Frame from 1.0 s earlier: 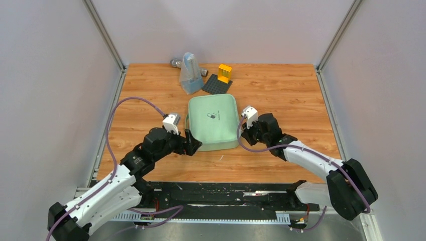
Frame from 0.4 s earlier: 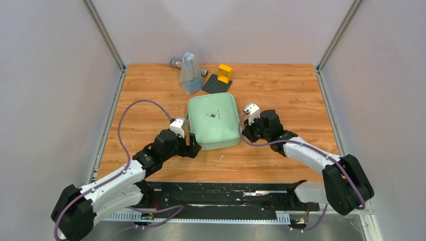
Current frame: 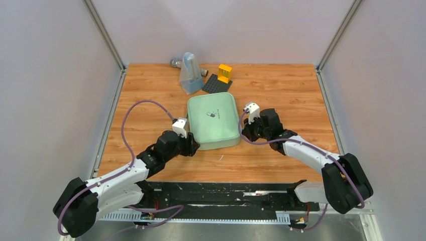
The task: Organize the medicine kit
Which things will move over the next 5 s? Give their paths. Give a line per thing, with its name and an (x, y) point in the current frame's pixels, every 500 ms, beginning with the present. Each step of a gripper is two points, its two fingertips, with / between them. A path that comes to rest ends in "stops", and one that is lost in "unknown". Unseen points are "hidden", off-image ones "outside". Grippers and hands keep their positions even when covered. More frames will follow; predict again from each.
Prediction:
mint green medicine kit case: (214, 121) (214, 121) (214, 120) (214, 120) (214, 120) (214, 121) (213, 123) (217, 125) (221, 126) stops
robot's left gripper: (192, 142)/(199, 144) (192, 144)/(198, 145) (195, 144)/(196, 144) (195, 144)/(195, 144) (193, 142)/(195, 143) (196, 143)/(196, 143) (206, 147)/(206, 147) (217, 151)/(217, 151) (230, 159)/(230, 159) (221, 153)/(232, 160) (196, 129)/(214, 134)
robot's right gripper: (243, 132)/(243, 131) (242, 132)/(243, 131) (242, 132)/(242, 131) (242, 132)/(242, 132) (242, 132)/(242, 132) (241, 133)/(242, 133) (237, 139)/(238, 138) (229, 153)/(230, 152) (231, 156)/(231, 156) (230, 152)/(242, 140) (235, 135)/(254, 133)

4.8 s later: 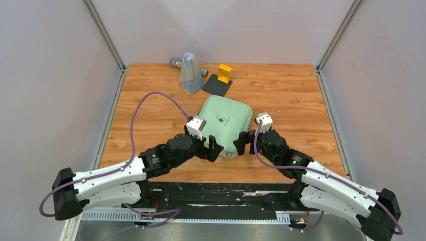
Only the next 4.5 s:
mint green medicine kit case: (222, 127) (222, 127) (222, 127) (227, 129) (230, 132) (230, 134) (229, 137) (227, 139) (225, 140) (223, 142)
robot's left gripper: (206, 138)/(223, 146) (185, 123)/(202, 123) (195, 129)/(209, 130) (205, 140)/(217, 143) (213, 153)/(225, 157) (209, 148)/(225, 156) (201, 98)/(217, 102) (214, 114)/(225, 120) (200, 129)/(213, 133) (192, 141)/(207, 143)
robot's right gripper: (235, 141)/(253, 135) (234, 128)/(250, 133) (228, 131)/(244, 136) (234, 130)/(251, 133) (236, 128)/(253, 128) (251, 113)/(270, 119) (248, 138)/(262, 148) (239, 136)/(255, 145) (235, 129)/(252, 136) (233, 121)/(249, 126)

